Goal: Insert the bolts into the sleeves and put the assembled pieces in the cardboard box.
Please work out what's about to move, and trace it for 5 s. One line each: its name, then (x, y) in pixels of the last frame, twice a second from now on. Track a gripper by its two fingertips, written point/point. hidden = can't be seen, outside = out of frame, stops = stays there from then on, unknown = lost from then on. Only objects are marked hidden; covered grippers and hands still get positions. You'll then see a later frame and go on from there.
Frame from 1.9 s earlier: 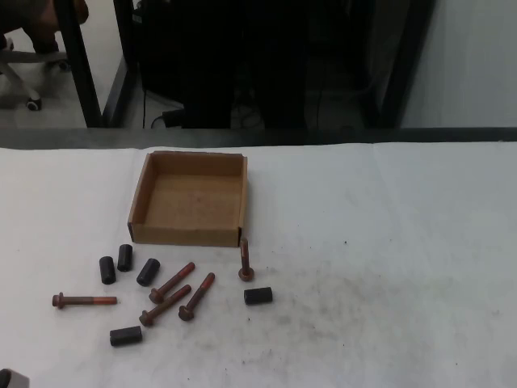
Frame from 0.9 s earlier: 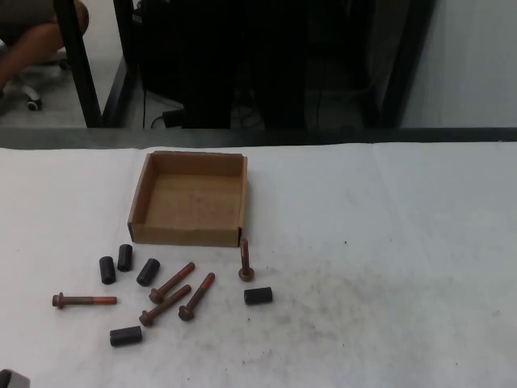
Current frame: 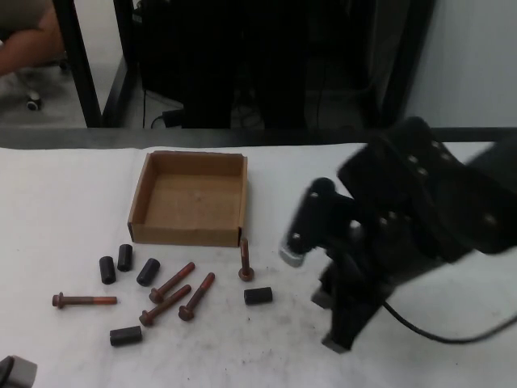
black cylindrical sleeve: (258, 296) (258, 296) (258, 296) hidden (256, 291) (256, 289) (255, 287) (255, 287) (260, 260) (327, 272) (399, 276)
rusty flange bolt: (246, 260) (246, 260) (246, 260) (246, 260) hidden hidden (210, 272) stops
robot's left gripper: outside outside outside outside outside outside outside outside outside outside (106, 340)/(123, 331)
robot's right gripper: (317, 301)/(324, 280) (298, 306)/(301, 276) (261, 321)/(259, 288) (261, 325)/(258, 296) (263, 298)/(261, 270) (259, 295)/(257, 267) (268, 298)/(265, 271) (266, 298)/(263, 281) (269, 274)/(269, 256) (338, 286)/(345, 266) (416, 300)/(430, 281)

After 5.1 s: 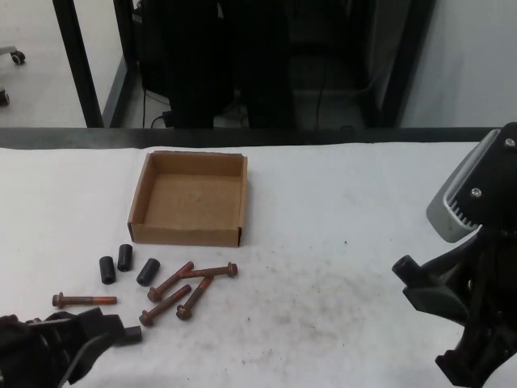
black cylindrical sleeve: (413, 276) (414, 281) (414, 282) (414, 282) (414, 283) (413, 283) (413, 284) (413, 284) (414, 282) (397, 291) (275, 271)
rusty flange bolt: (84, 301) (84, 301) (84, 301) (84, 301) (84, 301) (84, 300) (84, 299) (84, 298) (89, 294) (94, 238) (115, 197)
robot's left gripper: (101, 338)/(118, 327) (79, 355)/(95, 337) (70, 328)/(81, 307) (61, 310)/(68, 288) (56, 317)/(61, 295) (66, 316)/(70, 294) (71, 313)/(75, 292) (73, 312)/(76, 299) (83, 298)/(85, 289) (81, 234)/(87, 226) (98, 177)/(104, 171)
robot's right gripper: (421, 297)/(435, 278) (422, 302)/(436, 283) (422, 303)/(436, 284) (422, 303)/(436, 284) (423, 304)/(436, 284) (423, 304)/(435, 284) (423, 305)/(435, 283) (423, 305)/(435, 283) (425, 304)/(437, 282) (404, 315)/(415, 294) (270, 290)/(283, 275)

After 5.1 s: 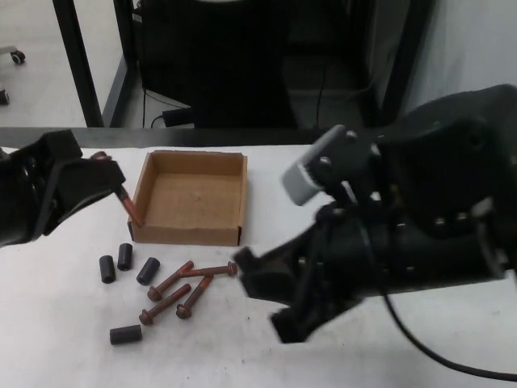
black cylindrical sleeve: (250, 268) (196, 251) (183, 234) (178, 226) (172, 220) (166, 220) (165, 226) (165, 231) (163, 218) (179, 243) (205, 164)
rusty flange bolt: (120, 189) (136, 175) (149, 165) (150, 168) (152, 171) (151, 176) (153, 189) (158, 212) (169, 229) (185, 255) (211, 174)
robot's left gripper: (107, 177)/(113, 172) (125, 164)/(130, 159) (139, 153)/(142, 149) (141, 155)/(145, 152) (146, 160)/(149, 157) (149, 165)/(151, 163) (151, 189)/(154, 188) (152, 205)/(156, 203) (150, 190)/(159, 180) (113, 167)/(122, 154) (46, 133)/(46, 122)
robot's right gripper: (247, 286)/(260, 272) (196, 271)/(212, 259) (180, 252)/(196, 243) (175, 252)/(191, 242) (169, 239)/(184, 230) (164, 234)/(180, 225) (163, 241)/(179, 232) (163, 247)/(179, 237) (159, 230)/(176, 220) (193, 257)/(208, 247) (199, 175)/(214, 172)

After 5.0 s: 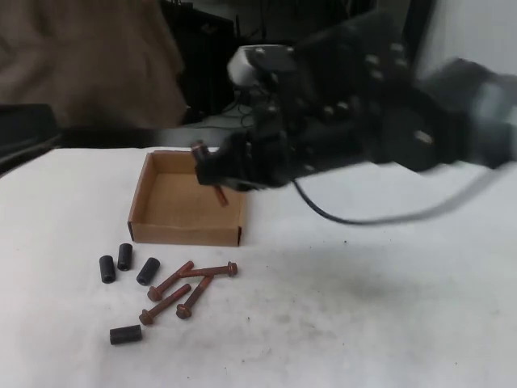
black cylindrical sleeve: (205, 164) (196, 194) (199, 200) (200, 205) stops
rusty flange bolt: (211, 174) (198, 200) (201, 205) (203, 209) stops
robot's left gripper: (46, 133)/(46, 122) (9, 234)/(16, 220) (11, 277)/(22, 267) (11, 277)/(22, 268) outside outside outside/(0, 242) outside outside/(7, 209) stops
robot's right gripper: (199, 175)/(214, 172) (195, 203)/(208, 200) (192, 198)/(209, 192) (202, 190)/(222, 182) (292, 188)/(316, 176) (460, 309)/(489, 296) (391, 270)/(422, 276) (256, 232)/(272, 258) (201, 215)/(212, 240) (212, 241)/(221, 258) (219, 258)/(229, 275)

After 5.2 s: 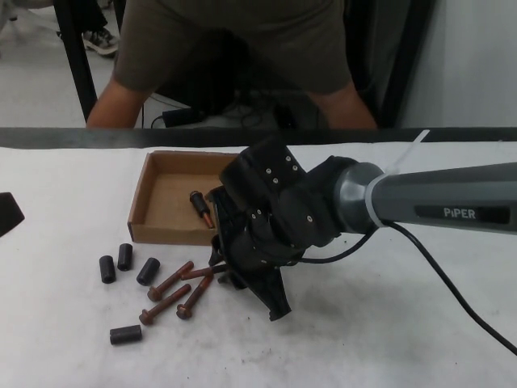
rusty flange bolt: (210, 271) (207, 268) (203, 265) (204, 266) (204, 267) (217, 257) (249, 253) (308, 267) (354, 280) (364, 276) (365, 275)
robot's left gripper: outside/(7, 209) outside/(7, 209) outside/(7, 209) outside/(7, 209) outside/(3, 193) outside/(3, 193) outside/(8, 264) (9, 320)/(29, 309) (50, 297)/(80, 284) (89, 274)/(116, 265) (93, 274)/(120, 266)
robot's right gripper: (219, 264)/(229, 281) (216, 263)/(224, 280) (211, 260)/(219, 277) (210, 260)/(217, 274) (212, 265)/(216, 272) (210, 235)/(216, 242) (249, 234)/(258, 236) (311, 261)/(320, 260) (353, 270)/(363, 269) (365, 261)/(375, 260) (363, 263)/(372, 262)

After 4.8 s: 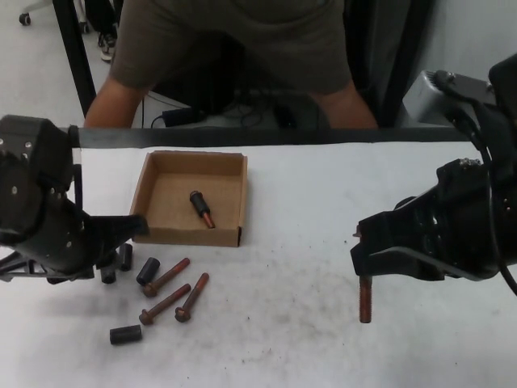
rusty flange bolt: (365, 274) (364, 275) (366, 272) (367, 271) (336, 231) (297, 180) (223, 158) (214, 153) (212, 154) (207, 168) (201, 190)
black cylindrical sleeve: (107, 270) (107, 270) (105, 270) (107, 271) (134, 258) (166, 241) (191, 239) (191, 229) (190, 215) stops
robot's left gripper: (91, 269)/(118, 260) (94, 276)/(120, 268) (96, 276)/(118, 269) (102, 273)/(118, 269) (130, 225)/(147, 227) (163, 237)/(179, 243) (184, 240)/(197, 247) (184, 233)/(197, 240) (181, 208)/(195, 214) (183, 211)/(196, 216) (183, 214)/(197, 220)
robot's right gripper: (365, 262)/(375, 261) (363, 263)/(372, 262) (368, 258)/(377, 258) (367, 259)/(376, 258) (359, 245)/(368, 244) (313, 164)/(321, 165) (231, 143)/(239, 147) (220, 138)/(228, 142) (218, 136)/(226, 139) (212, 157)/(220, 160) (195, 186)/(204, 187)

